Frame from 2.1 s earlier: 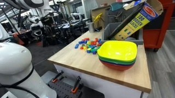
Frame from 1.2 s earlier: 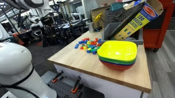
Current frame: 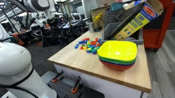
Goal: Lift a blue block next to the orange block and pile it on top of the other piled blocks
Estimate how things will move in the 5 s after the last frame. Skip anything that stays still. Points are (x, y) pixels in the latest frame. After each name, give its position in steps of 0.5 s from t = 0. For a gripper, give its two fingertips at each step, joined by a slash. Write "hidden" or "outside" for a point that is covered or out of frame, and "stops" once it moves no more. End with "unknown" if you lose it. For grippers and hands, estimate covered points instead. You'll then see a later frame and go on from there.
small blue block: (80, 43) (80, 43) (80, 43) (80, 43) (80, 43) (80, 43) (80, 43) (80, 43) (80, 43) (82, 39) (85, 37)
gripper: (60, 39)/(56, 36) (66, 38)/(61, 36) (69, 36)/(64, 35) (70, 36)/(66, 35) (73, 37)/(70, 36) (77, 38)/(74, 36) (80, 41)/(77, 39) (81, 43)/(78, 42) (80, 43)/(79, 43) (82, 41)/(81, 40) (85, 38)/(85, 37)

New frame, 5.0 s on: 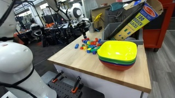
small blue block: (85, 37) (89, 38) (91, 39) (93, 40) (95, 41) (96, 43) (96, 43) (97, 43) (98, 44) stops
gripper: (85, 38)/(85, 37) (89, 39)/(89, 38) (91, 40)/(91, 39) (93, 42)/(93, 40) (95, 42)/(96, 41) (95, 44)/(96, 43) (96, 45)/(98, 44) (98, 45)/(99, 44) (99, 45)/(100, 44) (97, 46)/(100, 43) (91, 41)/(93, 38)

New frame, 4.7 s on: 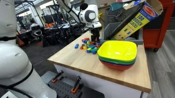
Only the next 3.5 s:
gripper: (95, 45)/(98, 41) (89, 40)/(91, 37) (85, 35)/(83, 33) (81, 32)/(77, 31) (80, 32)/(74, 31) (75, 31)/(68, 31) (68, 29)/(61, 30) (62, 26)/(56, 27)

